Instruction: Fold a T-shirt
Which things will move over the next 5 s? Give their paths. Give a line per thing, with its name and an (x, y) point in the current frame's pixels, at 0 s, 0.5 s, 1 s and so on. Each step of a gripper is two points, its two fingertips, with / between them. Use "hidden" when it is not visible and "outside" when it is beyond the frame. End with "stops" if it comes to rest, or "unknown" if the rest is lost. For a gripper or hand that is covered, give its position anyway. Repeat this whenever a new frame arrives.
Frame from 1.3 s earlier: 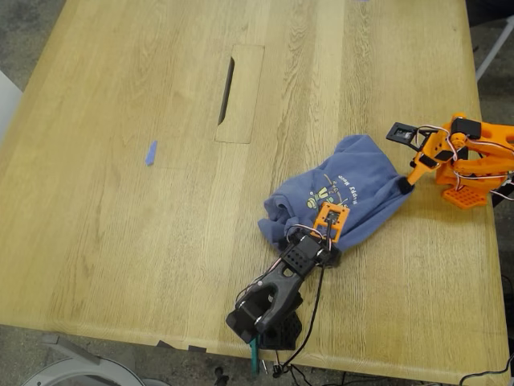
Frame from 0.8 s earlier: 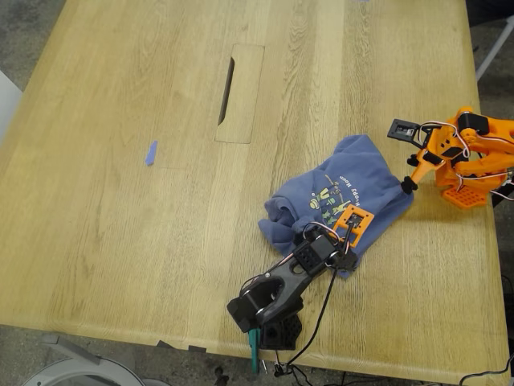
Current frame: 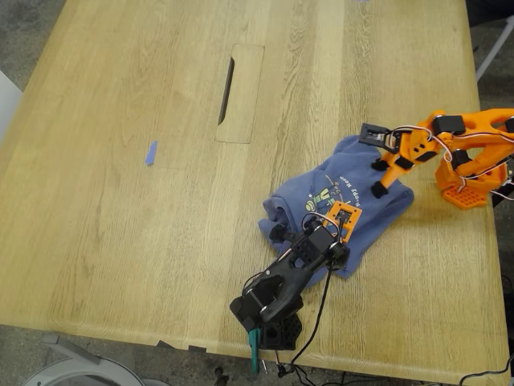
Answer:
left gripper: (324, 253)/(276, 233) (328, 225)/(316, 221) (318, 218)/(311, 216) (296, 217)/(289, 216) (293, 212)/(286, 211) (290, 208)/(283, 207) (299, 208)/(291, 207) (291, 211)/(284, 210) (272, 210)/(265, 211) (254, 222)/(248, 225) (235, 238)/(230, 243)
right gripper: (377, 191)/(377, 165) (349, 182)/(345, 173) (333, 187)/(331, 180) (348, 196)/(345, 189) (359, 181)/(357, 173) (371, 165)/(369, 158) (355, 178)/(352, 171) (351, 191)/(348, 184) (379, 185)/(376, 178) (408, 160)/(407, 153) (436, 129)/(438, 124)

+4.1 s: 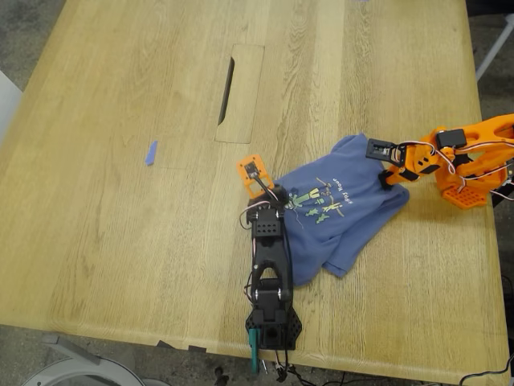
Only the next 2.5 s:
left gripper: (269, 209)/(262, 211) (250, 225)/(244, 229) (231, 241)/(226, 247) (225, 266)/(222, 272) (223, 288)/(223, 295) (221, 297)/(221, 304)
right gripper: (385, 184)/(382, 177) (413, 154)/(413, 147) (441, 123)/(444, 118) (464, 115)/(468, 111) (473, 121)/(478, 119) (474, 123)/(479, 121)

